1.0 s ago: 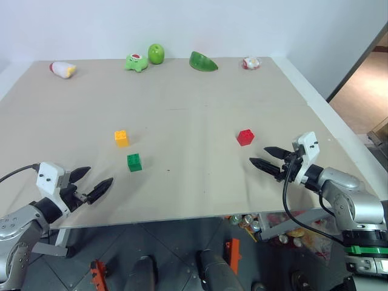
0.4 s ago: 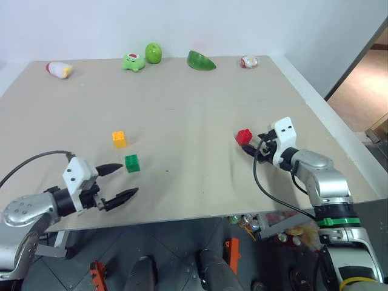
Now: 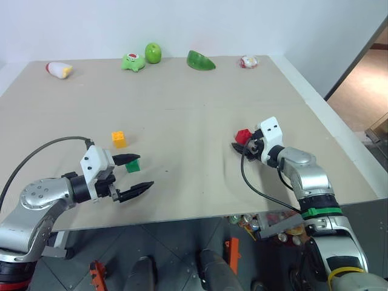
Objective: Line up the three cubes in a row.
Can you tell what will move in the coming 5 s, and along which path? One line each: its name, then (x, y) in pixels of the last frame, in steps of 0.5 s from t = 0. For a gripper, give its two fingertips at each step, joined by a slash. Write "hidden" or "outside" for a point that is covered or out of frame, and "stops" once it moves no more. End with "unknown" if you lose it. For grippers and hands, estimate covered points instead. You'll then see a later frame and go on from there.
red cube: (244, 137) (233, 138) (222, 170) (222, 172) stops
green cube: (132, 163) (132, 163) (132, 163) (132, 163) (132, 163) (132, 163) (132, 163) (140, 164) (163, 168) (185, 172) (189, 173)
left gripper: (141, 156)/(154, 182) (143, 155)/(156, 180) (141, 163)/(152, 190) (139, 165)/(150, 192) (115, 165)/(129, 187) (106, 164)/(120, 184) (123, 159)/(134, 178) (141, 155)/(151, 174) (163, 160)/(171, 177) (185, 165)/(191, 180) (189, 167)/(195, 181)
right gripper: (248, 134)/(231, 143) (234, 136)/(225, 143) (222, 166)/(219, 178) (223, 165)/(221, 179) (219, 162)/(223, 186) (212, 133)/(218, 167) (193, 162)/(200, 197) (199, 161)/(202, 192) (224, 151)/(221, 177) (249, 141)/(241, 161) (248, 138)/(240, 159)

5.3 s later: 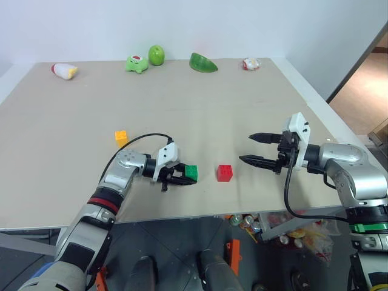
yellow cube: (119, 139) (119, 139) (119, 139) (119, 139) (119, 139) (119, 138) (123, 136) (143, 168) (153, 174) (156, 174) (157, 173)
left gripper: (192, 168)/(197, 182) (193, 166)/(196, 186) (148, 162)/(154, 182) (113, 153)/(124, 169) (109, 141)/(123, 152) (116, 136)/(127, 145) (122, 136)/(132, 143) (143, 164)/(150, 177) (153, 171)/(160, 183) (156, 170)/(164, 182) (157, 170)/(164, 182)
right gripper: (248, 136)/(239, 157) (244, 137)/(236, 158) (231, 138)/(229, 165) (214, 141)/(216, 173) (208, 144)/(210, 176) (209, 143)/(210, 175) (210, 142)/(210, 173) (221, 140)/(220, 170) (231, 146)/(230, 175) stops

